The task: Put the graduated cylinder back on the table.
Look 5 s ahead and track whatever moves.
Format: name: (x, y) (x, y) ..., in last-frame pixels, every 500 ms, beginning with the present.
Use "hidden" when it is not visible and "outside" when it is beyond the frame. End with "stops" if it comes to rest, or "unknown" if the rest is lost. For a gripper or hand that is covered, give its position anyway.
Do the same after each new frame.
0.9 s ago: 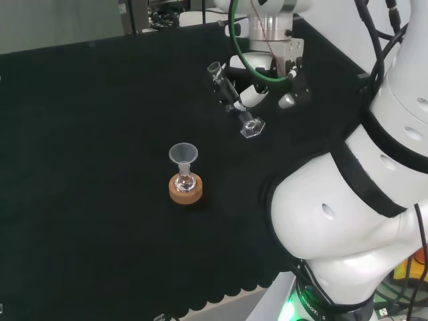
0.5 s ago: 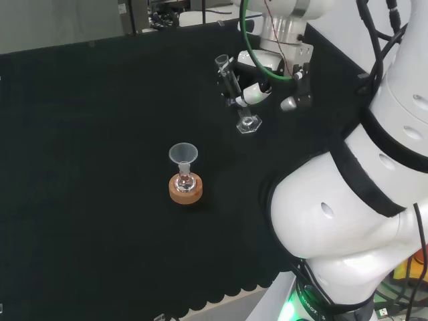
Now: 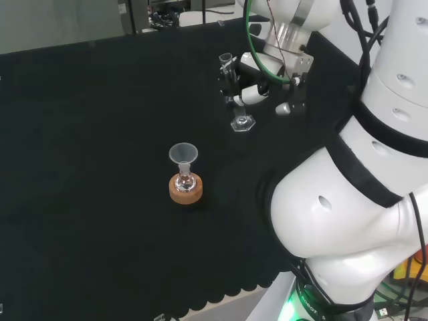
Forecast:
clear glass graduated cylinder: (235, 92) (227, 86) (222, 84) (221, 87) (220, 91) (219, 96) (219, 98) (219, 99) (219, 100) (221, 97) (221, 96)
robot's hand: (225, 98) (218, 90) (212, 87) (212, 89) (211, 95) (211, 99) (210, 101) (210, 102) (209, 103) (210, 100) (211, 100)

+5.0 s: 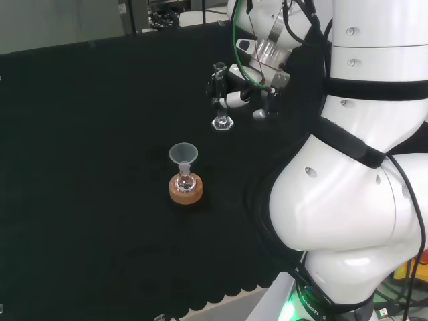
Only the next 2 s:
robot's hand: (211, 100) (210, 98) (211, 89) (212, 72) (219, 48)

